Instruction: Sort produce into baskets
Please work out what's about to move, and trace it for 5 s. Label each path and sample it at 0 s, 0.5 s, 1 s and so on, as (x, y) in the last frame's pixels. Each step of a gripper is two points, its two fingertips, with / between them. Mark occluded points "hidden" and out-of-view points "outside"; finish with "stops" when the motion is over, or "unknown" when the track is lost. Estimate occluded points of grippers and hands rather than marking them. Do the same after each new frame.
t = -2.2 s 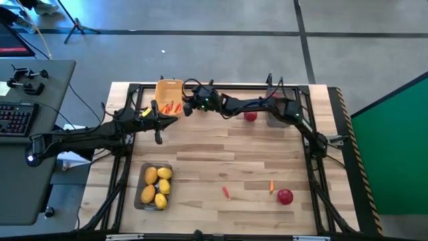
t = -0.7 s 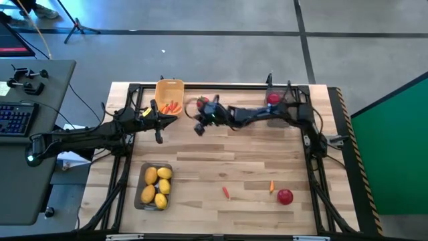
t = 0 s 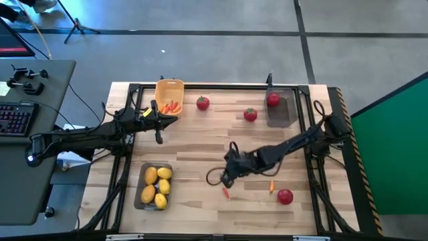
small red-orange carrot: (226, 193) hidden hidden hidden hidden hidden hidden (175, 107) stops
robot's left gripper: (178, 118)/(178, 118) (178, 118)/(178, 118) (178, 119)/(178, 119) (178, 119)/(178, 119) (175, 114)/(175, 114) (168, 108)/(168, 108) stops
robot's right gripper: (224, 171)/(224, 170) (225, 186)/(229, 181) (223, 192)/(226, 187) (222, 185)/(222, 184) (193, 138)/(193, 138) (183, 106)/(183, 106) (174, 103)/(174, 102) (173, 107)/(176, 104) (184, 110)/(184, 109) (201, 121)/(201, 121) (246, 158)/(247, 158)

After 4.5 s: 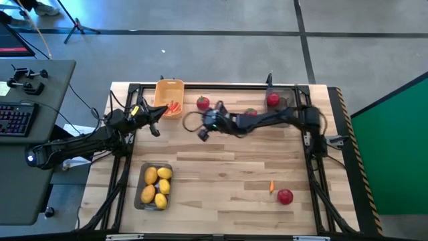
small orange carrot: (272, 187) (272, 187) (272, 187) (272, 187) hidden hidden hidden hidden hidden (179, 102) (179, 102)
robot's right gripper: (201, 121)/(201, 121) (246, 158)/(247, 158) (262, 180)/(269, 177) (270, 182)/(276, 180) (263, 180)/(263, 180) (219, 142)/(219, 142) (190, 106)/(190, 106) (174, 97)/(174, 97) (174, 102)/(177, 100) (192, 105)/(192, 105) (220, 118)/(220, 118)

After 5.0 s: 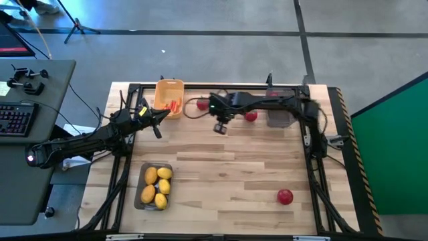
red tomato with green stem: (250, 114) (250, 114) (250, 114) (250, 114) (258, 108) (274, 98) (280, 98) (285, 98) (285, 100) (285, 104) (285, 104)
robot's right gripper: (220, 118)/(220, 118) (246, 111)/(248, 108) (248, 117)/(255, 107) (247, 121)/(253, 111) (248, 114)/(253, 108) (279, 95)/(287, 93) (283, 97)/(291, 96) (282, 98)/(291, 97) (279, 95)/(292, 92) (284, 103)/(289, 101) (285, 108)/(285, 108)

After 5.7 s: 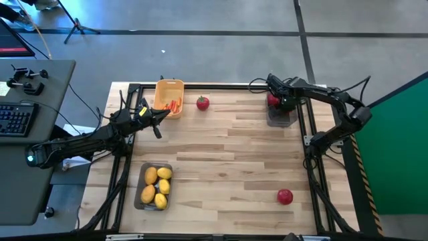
round red fruit: (285, 197) (285, 197) (285, 197) (285, 197) hidden hidden hidden (268, 155) (274, 110) (284, 107) (287, 114)
robot's right gripper: (285, 112)/(285, 112) (285, 104)/(285, 104) (270, 119)/(270, 119) (273, 166)/(274, 164) (284, 201)/(291, 189) (283, 203)/(289, 189) (284, 204)/(289, 192) (269, 172)/(275, 163) (271, 120)/(279, 112) (280, 111)/(288, 104) (283, 117)/(291, 111)

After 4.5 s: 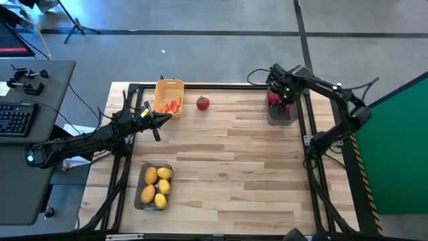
robot's left gripper: (172, 115)/(172, 115) (172, 116)/(172, 116) (172, 116)/(172, 116) (172, 116)/(172, 116) (172, 115)/(172, 117) (172, 116)/(172, 116) (180, 116)/(180, 116) (192, 103)/(193, 106) (200, 99)/(204, 108) stops
robot's right gripper: (280, 111)/(288, 104) (283, 117)/(291, 111) (285, 115)/(294, 110) (283, 115)/(294, 108) (284, 116)/(295, 109) (286, 106)/(293, 101) (268, 96)/(268, 95) (254, 95)/(254, 95) (252, 98)/(252, 98) (252, 99)/(252, 99) (253, 102)/(253, 102)

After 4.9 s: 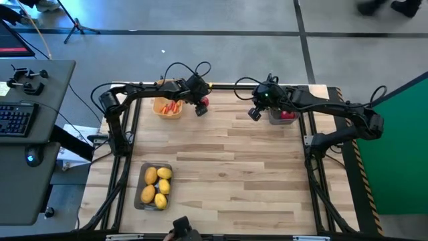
red tomato with green stem: (203, 102) (202, 102) (202, 102) (199, 105) (201, 110) (205, 116) (204, 117) (201, 117) (199, 114) (201, 104) (203, 99)
robot's left gripper: (201, 99)/(205, 107) (202, 102)/(204, 106) (202, 102)/(203, 105) (200, 101)/(201, 103) (205, 107)/(205, 108) (206, 114)/(206, 117) (204, 110)/(204, 114) (201, 110)/(201, 113) (197, 110)/(198, 119) (196, 105)/(197, 114) (198, 95)/(199, 98)
robot's right gripper: (253, 100)/(253, 100) (253, 105)/(253, 105) (252, 106)/(252, 106) (252, 107)/(252, 107) (245, 116)/(245, 116) (243, 118)/(243, 118) (243, 118)/(243, 118) (243, 118)/(243, 118) (243, 118)/(243, 118) (243, 118)/(243, 118) (236, 125)/(237, 123)

